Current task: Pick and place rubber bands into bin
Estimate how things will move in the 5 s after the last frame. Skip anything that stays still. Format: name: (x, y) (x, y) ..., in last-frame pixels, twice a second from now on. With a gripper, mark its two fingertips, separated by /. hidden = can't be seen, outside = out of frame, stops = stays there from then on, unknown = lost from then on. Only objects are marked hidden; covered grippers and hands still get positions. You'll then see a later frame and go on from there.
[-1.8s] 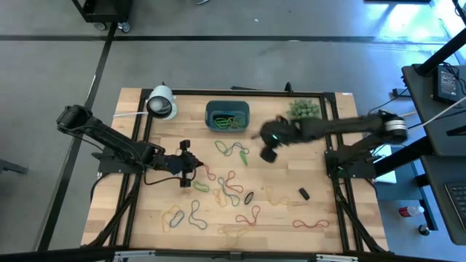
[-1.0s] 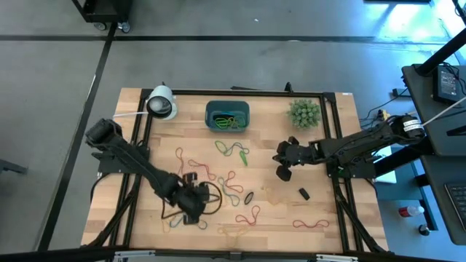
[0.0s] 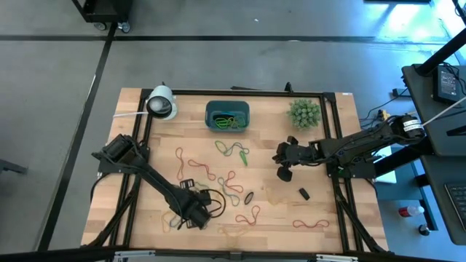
long blue-grey rubber band: (197, 215) hidden (205, 215) hidden hidden hidden hidden hidden (229, 120) stops
robot's left gripper: (193, 201)/(194, 205) (195, 208)/(195, 208) (204, 195)/(204, 195) (216, 153)/(216, 153) (224, 113)/(224, 113) (227, 104)/(227, 104) (228, 118)/(228, 119) (228, 119)/(229, 121) (223, 112)/(226, 116) (216, 138)/(216, 138) (200, 171)/(200, 171)

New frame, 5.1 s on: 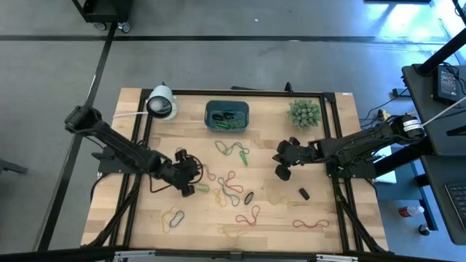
thick black rubber band: (304, 194) (304, 194) hidden hidden hidden hidden hidden hidden hidden (227, 120) (227, 120)
robot's right gripper: (273, 160)/(273, 159) (296, 181)/(296, 181) (301, 189)/(304, 186) (303, 196)/(308, 191) (297, 195)/(297, 194) (277, 163)/(277, 162) (242, 122)/(242, 122) (229, 118)/(229, 117) (229, 121)/(232, 117) (242, 126)/(242, 125) (273, 164)/(273, 163)

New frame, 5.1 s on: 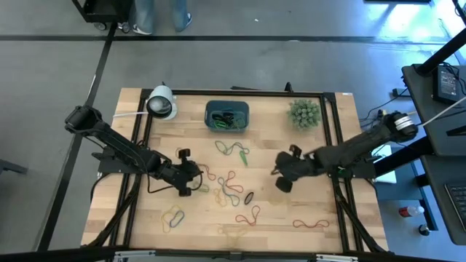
green rubber band: (201, 187) hidden hidden hidden hidden hidden hidden hidden hidden (218, 115) (218, 115)
robot's left gripper: (201, 173)/(201, 173) (205, 183)/(205, 183) (202, 183)/(202, 187) (202, 185)/(202, 186) (214, 153)/(214, 153) (214, 106)/(214, 106) (218, 111)/(218, 112) (217, 109)/(219, 113) (216, 127)/(216, 128) (195, 157)/(195, 158) (192, 160)/(192, 160)
robot's right gripper: (275, 169)/(275, 168) (276, 175)/(277, 175) (276, 176)/(276, 175) (276, 176)/(276, 175) (275, 172)/(275, 172) (275, 172)/(275, 172) (275, 172)/(275, 172) (275, 172)/(275, 172) (275, 172)/(275, 172) (274, 172)/(274, 172) (274, 179)/(274, 179)

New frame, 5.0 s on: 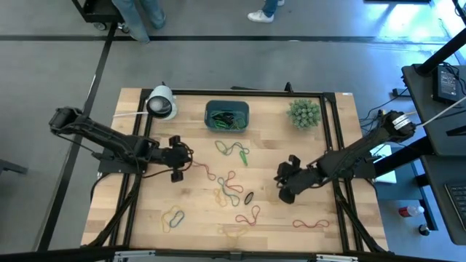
yellow rubber band: (275, 197) (275, 197) (275, 197) (275, 197) hidden hidden hidden hidden hidden (234, 119) (235, 120)
robot's right gripper: (275, 180)/(275, 180) (279, 198)/(280, 196) (279, 203)/(280, 198) (283, 203)/(283, 203) (289, 183)/(289, 183) (279, 137)/(279, 137) (253, 97)/(253, 97) (235, 108)/(235, 108) (235, 115)/(237, 111) (241, 116)/(243, 110) (267, 138)/(267, 137)

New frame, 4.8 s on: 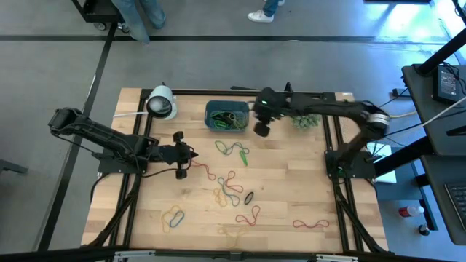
robot's left gripper: (198, 155)/(198, 155) (198, 158)/(198, 158) (186, 185)/(186, 185) (183, 212)/(183, 212) (181, 213)/(181, 213) (184, 217)/(184, 217) (182, 219)/(182, 219) (181, 216)/(183, 221) (180, 217)/(180, 218) (189, 209)/(189, 209) (207, 168)/(207, 168)
robot's right gripper: (256, 119)/(256, 118) (272, 161)/(272, 160) (275, 167)/(275, 167) stops

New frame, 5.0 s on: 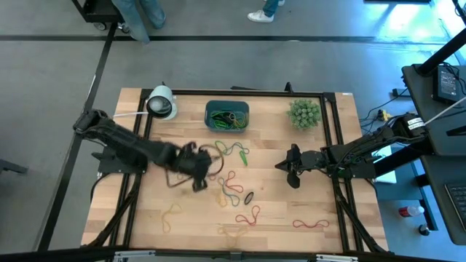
robot's left gripper: (207, 168)/(207, 168) (222, 118)/(222, 118) (231, 118)/(231, 118) (219, 114)/(220, 118) (208, 128)/(208, 128) (194, 156)/(194, 156) (195, 164)/(195, 164) (197, 161)/(197, 161) stops
robot's right gripper: (275, 168)/(275, 167) (275, 167)/(275, 167) (275, 165)/(275, 164) (275, 165)/(275, 164) (275, 165)/(275, 164) (272, 164)/(272, 164) (282, 177)/(282, 177) (306, 213)/(306, 212) (304, 226)/(306, 220) (305, 222)/(305, 222) (293, 190)/(293, 190)

